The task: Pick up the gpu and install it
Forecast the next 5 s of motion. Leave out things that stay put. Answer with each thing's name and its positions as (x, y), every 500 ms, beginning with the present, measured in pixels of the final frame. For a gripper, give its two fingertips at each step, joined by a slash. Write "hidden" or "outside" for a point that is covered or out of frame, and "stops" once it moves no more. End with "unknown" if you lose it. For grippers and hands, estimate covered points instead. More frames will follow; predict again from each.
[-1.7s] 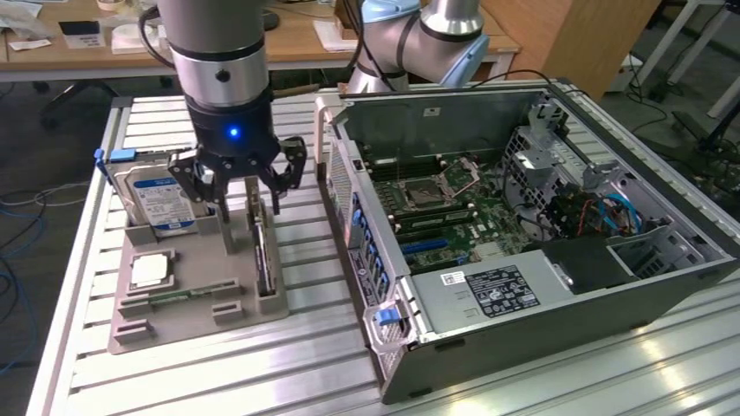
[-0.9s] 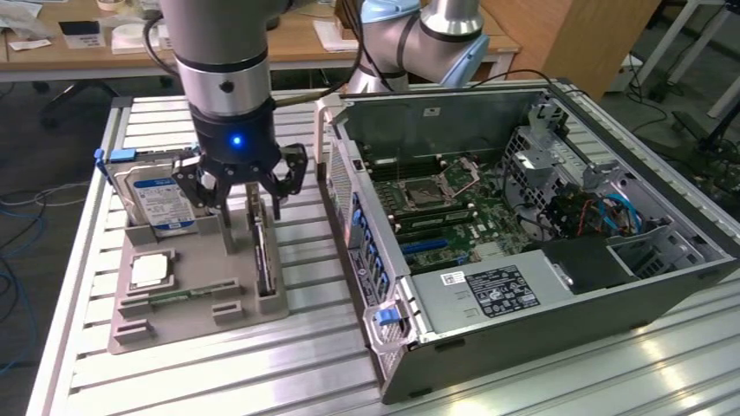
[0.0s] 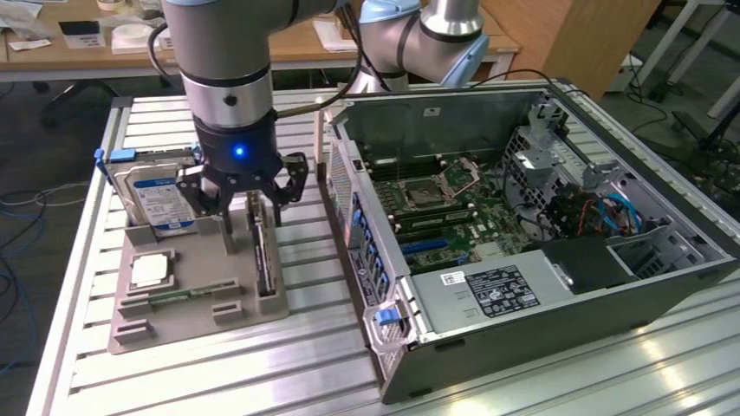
gripper: (275, 223)/(232, 230) (276, 227)/(232, 233) (276, 229)/(233, 236) (276, 231)/(233, 237) (277, 233)/(234, 239) (277, 235)/(234, 242) (277, 238)/(235, 244) (277, 241)/(236, 247) stops

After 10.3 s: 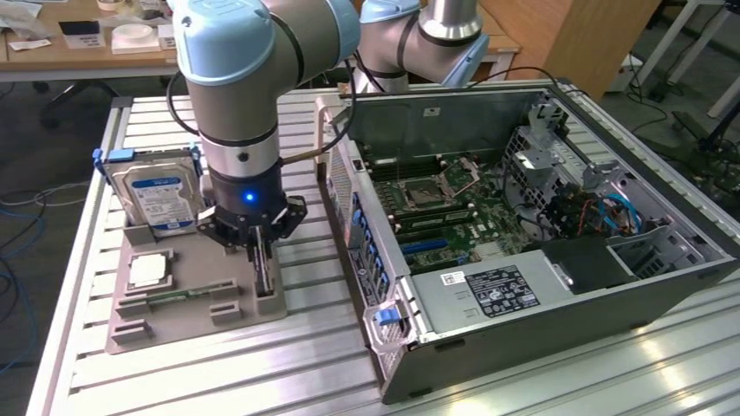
slim black graphics card: (259, 247) (259, 246) (258, 244) (258, 242) (258, 241) (257, 236) (256, 231) (256, 228) (255, 223) (254, 219) (253, 213)
gripper: (266, 255)/(253, 258) (266, 255)/(253, 257) (266, 252)/(252, 254) (265, 249)/(251, 251) (265, 246)/(251, 248) (264, 243)/(250, 245) (264, 236)/(249, 239) (263, 233)/(248, 235) (262, 228)/(247, 230) (262, 224)/(247, 226) (261, 218)/(246, 220)

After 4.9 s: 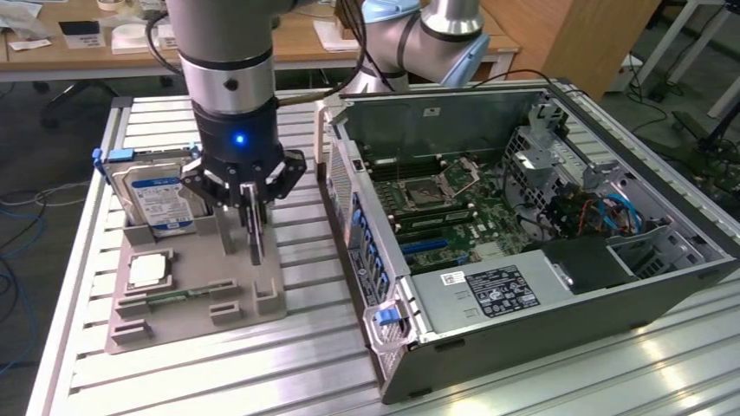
slim black graphics card: (253, 215) (252, 208) (251, 201) (250, 191) (248, 181) (247, 172) (245, 162) (243, 148) (241, 139) (240, 134) (239, 133)
gripper: (261, 220)/(246, 222) (260, 213)/(245, 215) (259, 206)/(243, 208) (258, 197)/(242, 200) (257, 188)/(240, 190) (255, 177)/(238, 179) (254, 166)/(236, 168) (252, 156)/(234, 157) (251, 146)/(232, 148) stops

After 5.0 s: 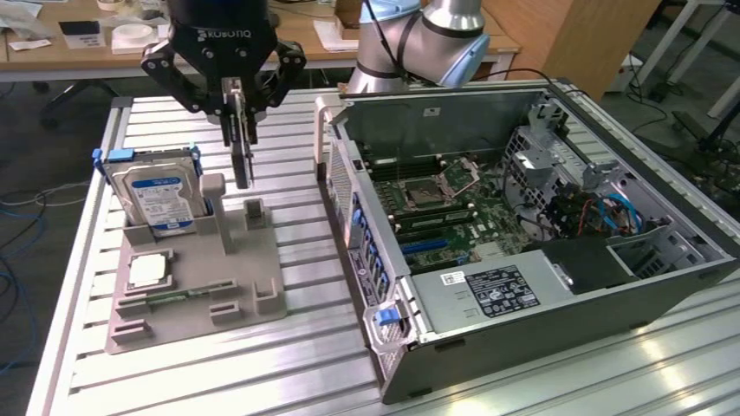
slim black graphics card: (239, 133) (247, 132) (254, 131) (261, 131) (265, 131) (266, 129) (266, 127) (270, 126) (275, 126) (281, 126) (287, 125)
gripper: (250, 141)/(231, 143) (253, 141)/(235, 143) (262, 140)/(243, 142) (270, 140)/(251, 141) (273, 140)/(255, 142) (274, 140)/(256, 141) (274, 138)/(256, 139) (275, 138)/(257, 139) (282, 137)/(264, 139) (288, 136)/(270, 138) (294, 136)/(276, 137)

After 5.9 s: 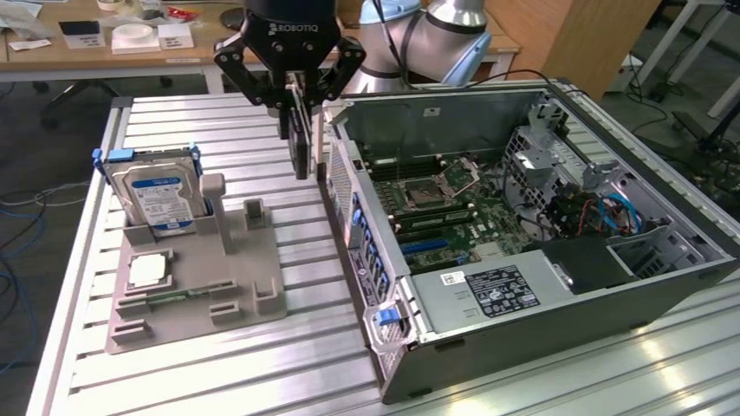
slim black graphics card: (298, 125) (304, 124) (309, 124) (314, 123) (320, 123) (327, 122) (333, 122) (341, 122) (347, 121) (352, 121) (357, 121)
gripper: (303, 135)/(286, 137) (309, 135)/(291, 136) (313, 134)/(296, 136) (318, 134)/(300, 135) (322, 133)/(305, 135) (328, 133)/(311, 134) (334, 132)/(317, 134) (341, 132)/(325, 133) (347, 131)/(330, 133) (352, 131)/(335, 132) (356, 130)/(339, 132)

